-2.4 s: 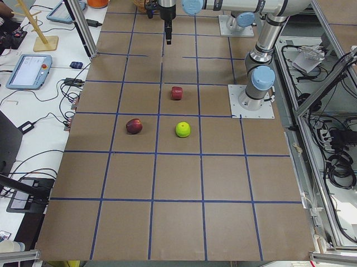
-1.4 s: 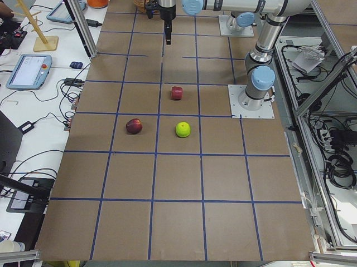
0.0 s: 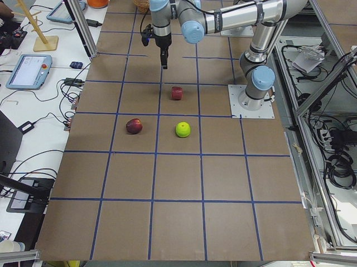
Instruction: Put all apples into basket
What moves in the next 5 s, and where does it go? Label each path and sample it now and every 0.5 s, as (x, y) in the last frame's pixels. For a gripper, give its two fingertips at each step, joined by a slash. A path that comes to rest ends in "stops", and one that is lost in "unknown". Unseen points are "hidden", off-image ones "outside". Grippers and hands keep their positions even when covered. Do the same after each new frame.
red-yellow apple: (177, 93) (177, 93) (177, 93) (177, 93) (170, 85) (163, 73) (160, 58) (160, 51) stops
robot's left gripper: (167, 71)/(168, 60) (174, 88)/(176, 77) (178, 98)/(179, 87) (178, 101)/(179, 90) (173, 98)/(174, 89) (163, 78)/(162, 69) (163, 59)/(159, 50) (166, 58)/(160, 49) (164, 58)/(158, 49) (160, 62)/(155, 53) (163, 84)/(163, 73)
robot's right gripper: outside outside outside outside outside outside outside outside outside outside (158, 13)/(155, 5)

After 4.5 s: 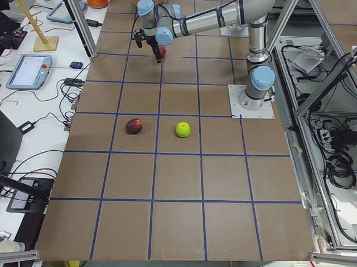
green apple: (183, 130) (183, 130) (183, 130) (183, 130) (183, 130) (183, 129) (183, 128) (175, 105) (167, 83) (160, 61) (160, 58)
robot's left gripper: (160, 61)/(155, 52) (162, 83)/(162, 72) (172, 114)/(175, 102) (180, 131)/(185, 119) (181, 133)/(186, 121) (182, 135)/(187, 122) (182, 135)/(186, 123) (179, 124)/(182, 113) (168, 93)/(168, 83) (163, 67)/(159, 58) (163, 58)/(159, 50)
robot's right gripper: outside (159, 11)/(156, 4) (156, 42)/(151, 34) (158, 51)/(151, 43) (162, 55)/(155, 47) (163, 57)/(156, 49) (158, 51)/(153, 45) (149, 14)/(147, 8) outside outside outside

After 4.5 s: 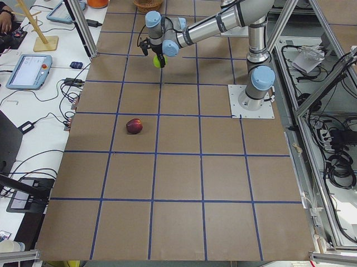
green apple: (160, 61) (160, 59) (161, 56) (162, 54) (162, 54) (162, 54) (162, 54) (162, 54) (157, 43) hidden hidden
dark red apple: (134, 126) (134, 126) (134, 126) (134, 126) (134, 126) (134, 126) (134, 126) (134, 126) (134, 126) (136, 113) (140, 90)
robot's left gripper: (163, 67)/(159, 59) (163, 58)/(159, 50) (164, 56)/(159, 47) (156, 56)/(152, 46) (144, 77)/(143, 66) (135, 109)/(137, 98) (136, 129)/(137, 116) (136, 132)/(138, 119) (136, 133)/(138, 120) (136, 128)/(137, 116) (142, 99)/(142, 88)
robot's right gripper: outside outside outside outside (141, 12)/(139, 5) (152, 40)/(151, 33) (160, 55)/(160, 47) (163, 61)/(163, 53) (158, 54)/(159, 47) (146, 23)/(148, 17) (148, 2)/outside

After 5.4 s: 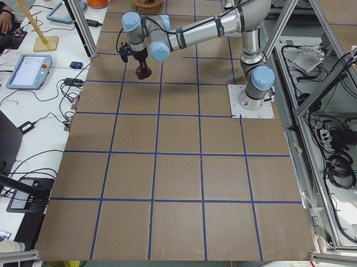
dark red apple: (143, 72) (159, 51) (163, 49) (166, 50) (166, 51) (166, 52) (166, 53) (167, 54) (163, 42) (157, 25) hidden
robot's left gripper: (151, 67)/(147, 58) (162, 54)/(156, 46) (169, 55)/(163, 48) (168, 52)/(161, 44) (166, 45)/(161, 35) (171, 42)/(168, 31) (174, 44)/(175, 33) (169, 45)/(171, 34) stops
robot's right gripper: (151, 0)/outside outside outside outside (153, 4)/outside (160, 23)/(156, 17) (166, 48)/(159, 42) (171, 57)/(163, 51) (170, 58)/(163, 52) (164, 46)/(159, 41) (152, 9)/(151, 3)

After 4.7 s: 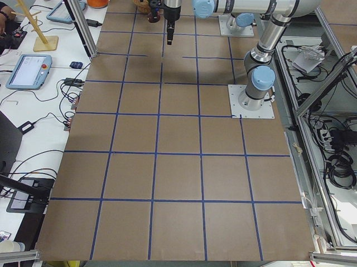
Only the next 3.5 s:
robot's right gripper: (157, 27)/(154, 21) outside outside outside outside (160, 6)/outside (167, 4)/outside (166, 0)/outside

